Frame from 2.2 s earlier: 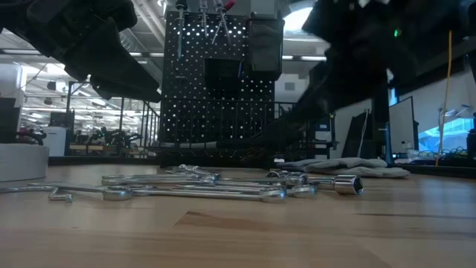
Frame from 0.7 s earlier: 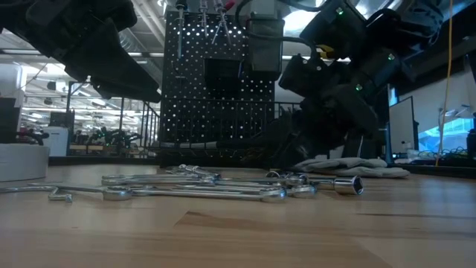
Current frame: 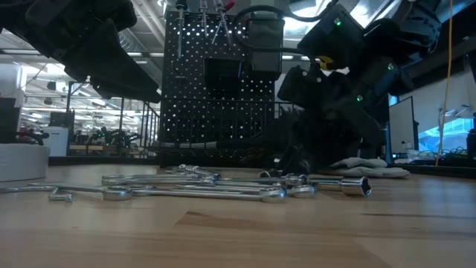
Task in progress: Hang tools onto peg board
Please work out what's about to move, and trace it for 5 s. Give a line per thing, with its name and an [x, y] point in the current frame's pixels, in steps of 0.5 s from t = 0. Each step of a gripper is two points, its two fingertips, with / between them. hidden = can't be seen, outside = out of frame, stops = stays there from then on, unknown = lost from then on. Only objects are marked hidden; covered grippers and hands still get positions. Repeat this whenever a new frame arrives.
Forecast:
small chrome socket: [283, 174] [283, 174] [276, 163] [270, 153] hidden hidden hidden hidden hidden hidden hidden
robot's right gripper: [280, 174]/[274, 171] [276, 175]/[272, 172] [273, 173]/[273, 172] [274, 158]/[273, 157] [264, 82]/[265, 83] outside [217, 26]/[220, 27] [214, 28]/[226, 29] [256, 35]/[253, 39] [301, 128]/[291, 129] [302, 164]/[291, 161]

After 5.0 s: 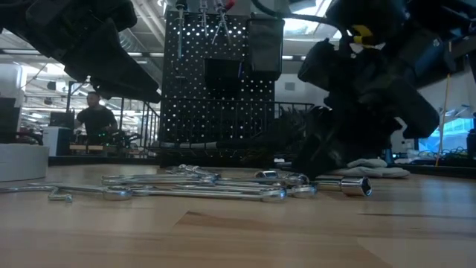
chrome socket with extension: [343, 185] [327, 183] [327, 183] [328, 183] [336, 182] [334, 181] [331, 168] [286, 89] [239, 22] [232, 15] hidden
robot's right gripper: [302, 164]/[291, 161] [291, 163]/[284, 161] [298, 143]/[296, 152] [313, 133]/[314, 143] [317, 169]/[317, 172] [330, 186]/[327, 182] [334, 179]/[332, 177] [291, 89]/[293, 90] [234, 20]/[237, 21] [222, 14]/[227, 16] [220, 31]/[227, 33]

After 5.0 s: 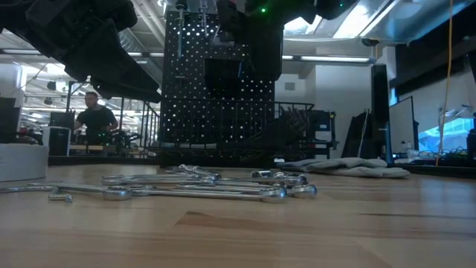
medium chrome socket: [262, 176] [262, 176] [262, 176] [262, 176] [262, 176] [261, 177] [255, 166] [243, 107] [223, 28] [225, 17] hidden
wide chrome socket: [296, 182] [296, 182] [296, 182] [296, 182] [300, 182] [311, 185] stops
robot's right gripper: [220, 31]/[227, 33] [222, 15]/[233, 19] [269, 52]/[264, 59] [268, 136]/[260, 133] [263, 169]/[254, 166] [259, 178]/[254, 175] [257, 159]/[255, 158] [244, 107]/[244, 107] [219, 18]/[223, 19] [228, 25]/[233, 25] [226, 32]/[235, 34]

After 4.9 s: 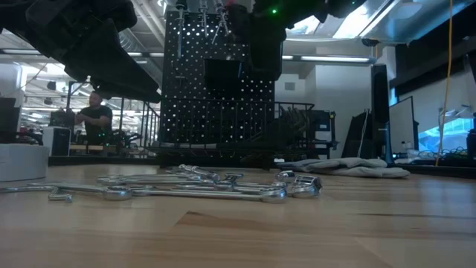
chrome socket: [286, 177] [286, 177] [286, 177] [284, 177] [280, 176] [275, 176] [274, 176] [266, 159] [217, 50] [211, 16] hidden
robot's right gripper: [227, 33]/[235, 34] [233, 17]/[241, 19] [273, 60]/[267, 66] [287, 120]/[281, 123] [281, 152]/[274, 152] [270, 175]/[265, 173] [273, 182]/[270, 180] [262, 157]/[260, 155] [208, 45]/[211, 46] [209, 16]/[214, 17] [221, 31]/[227, 30]

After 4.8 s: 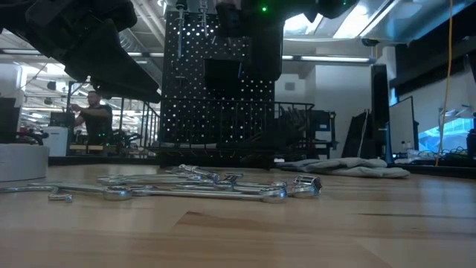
wide chrome socket: [308, 184] [308, 184] [308, 184] [308, 184] [308, 184] [306, 183] [306, 181] [305, 180] [300, 174] [278, 93] [261, 28]
robot's right gripper: [216, 26]/[220, 26] [221, 32]/[233, 31] outside [285, 42]/[276, 59] [299, 153]/[291, 149] [307, 181]/[300, 171] [298, 177]/[295, 169] [302, 178]/[301, 175] [296, 170]/[294, 167] [279, 131]/[278, 128] [252, 8]/[254, 8]

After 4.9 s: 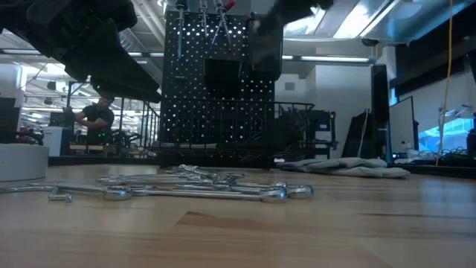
small chrome wrench: [200, 173] [200, 173] [200, 173] [200, 173] [200, 173] [200, 173] [200, 173] [200, 173] [200, 173] [203, 172] [219, 129]
robot's left gripper: [159, 98]/[156, 89] [159, 98]/[156, 88] [159, 98]/[156, 89] [159, 98]/[156, 89] [159, 98]/[156, 89] [175, 96]/[172, 87] [194, 85]/[192, 81] [206, 137]/[200, 139] [202, 168]/[193, 174] [198, 175]/[195, 176] [201, 153]/[199, 154]
robot's right gripper: [258, 24]/[260, 23] [231, 10]/[235, 10] [226, 37]/[230, 38] [229, 30]/[239, 31] outside/[289, 7] [315, 32]/[310, 43] [304, 43]/[300, 54] [310, 54]/[305, 62] [312, 59]/[307, 66] [314, 63]/[309, 69] [314, 64]/[309, 70]

